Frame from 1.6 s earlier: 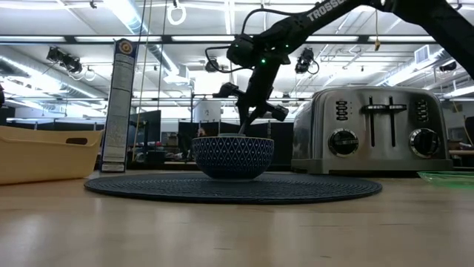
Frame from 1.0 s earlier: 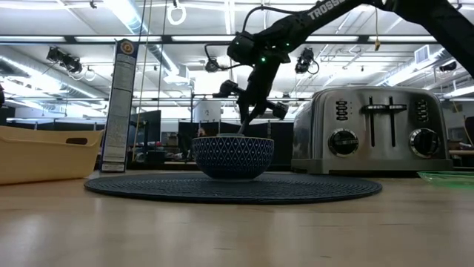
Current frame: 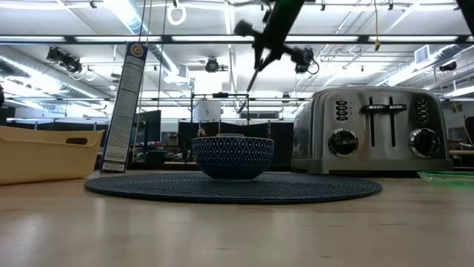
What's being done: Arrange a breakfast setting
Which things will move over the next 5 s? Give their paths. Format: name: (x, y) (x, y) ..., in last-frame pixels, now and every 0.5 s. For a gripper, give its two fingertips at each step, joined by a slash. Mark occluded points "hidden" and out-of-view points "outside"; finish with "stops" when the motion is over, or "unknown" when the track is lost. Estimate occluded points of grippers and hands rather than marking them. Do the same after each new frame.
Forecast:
spoon with lavender handle: (250, 87) (256, 59) (262, 32) (284, 35) (311, 45) (323, 69) (314, 99) (306, 128) (309, 150) (318, 160) (324, 172)
blue cereal box: (124, 108) (136, 129) (149, 151) (151, 156) stops
robot's left gripper: outside outside outside outside outside (129, 27)/(134, 22) (130, 33)/(136, 29) stops
robot's right gripper: (255, 70)/(257, 71) (258, 19)/(261, 21) outside outside (334, 9)/(337, 11) (347, 38)/(351, 40) (347, 87)/(351, 88) (316, 102)/(320, 103) (323, 136)/(327, 136) (336, 159)/(341, 160) (334, 180)/(337, 180)

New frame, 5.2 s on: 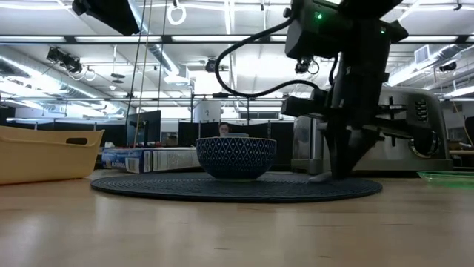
robot's left gripper: (132, 36)/(137, 32) (132, 35)/(137, 32) (132, 36)/(137, 32) (132, 36)/(137, 32) (132, 36)/(137, 32) (132, 35)/(138, 31) (135, 33)/(141, 29) (136, 21)/(141, 13) (136, 16)/(140, 8) stops
robot's right gripper: (336, 183)/(338, 183) (325, 161)/(341, 163) (321, 175)/(336, 178) (325, 178)/(332, 179) (320, 179)/(326, 180) (313, 178)/(326, 180) (313, 171)/(324, 173) (320, 169)/(332, 170) (312, 173)/(324, 175) (306, 171)/(317, 173) (310, 183)/(322, 185)

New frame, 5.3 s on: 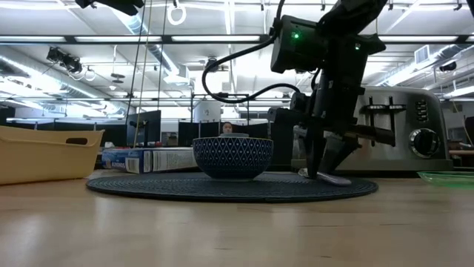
translucent green plate: (465, 179) (465, 179) (465, 179) (465, 179) (465, 179) (465, 179) (462, 174) (448, 148) (407, 89) (324, 92) (232, 111)
robot's left gripper: (137, 15)/(141, 6) (137, 15)/(141, 6) (140, 12)/(144, 2) outside outside outside outside outside outside outside outside
robot's right gripper: (312, 183)/(321, 184) (309, 181)/(324, 184) (322, 138)/(337, 142) (452, 152)/(462, 149) outside outside outside (461, 146)/(461, 146) (430, 66)/(430, 66) outside (306, 52)/(306, 52)

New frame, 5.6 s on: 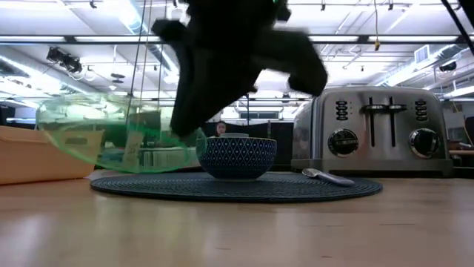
translucent green plate: (121, 133) (126, 164) (120, 180) (120, 180) (121, 180) (124, 181) stops
robot's right gripper: (177, 134)/(177, 134) (175, 165)/(174, 164) (186, 172)/(177, 165) (159, 143)/(158, 141) (141, 166)/(146, 165) (162, 187)/(165, 185) (153, 163)/(156, 163) (201, 33)/(203, 37) outside (313, 8)/(323, 12) (315, 62)/(327, 62)

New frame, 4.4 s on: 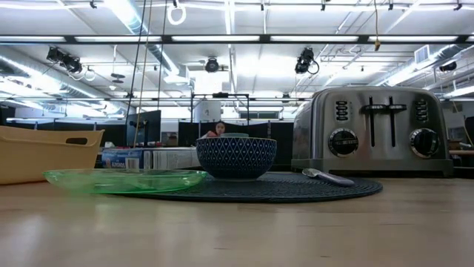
slice of toast: hidden hidden hidden hidden hidden hidden (309, 71) (276, 25) (216, 1) (146, 2) (95, 19)
robot's right gripper: outside/(325, 2) (315, 52)/(327, 53) (310, 92)/(322, 92) (314, 101)/(323, 101) (319, 103)/(321, 103) (319, 98)/(319, 98) (312, 64)/(312, 64) (283, 11)/(283, 12) outside outside outside

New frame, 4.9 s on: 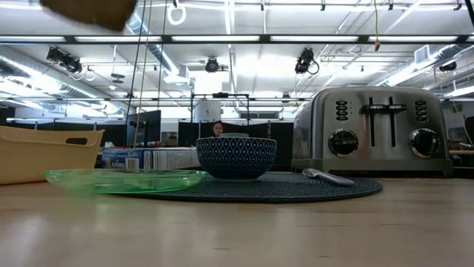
slice of toast: (90, 3) (112, 85) (126, 126) (126, 138) (126, 150) (132, 172) (134, 181) stops
robot's left gripper: outside outside outside outside outside outside outside (5, 13)/outside outside outside outside
robot's right gripper: outside (110, 56)/(110, 56) (124, 105)/(124, 103) (129, 126)/(129, 125) (122, 144)/(122, 139) (130, 163)/(130, 154) (132, 97)/(135, 93) outside outside outside outside

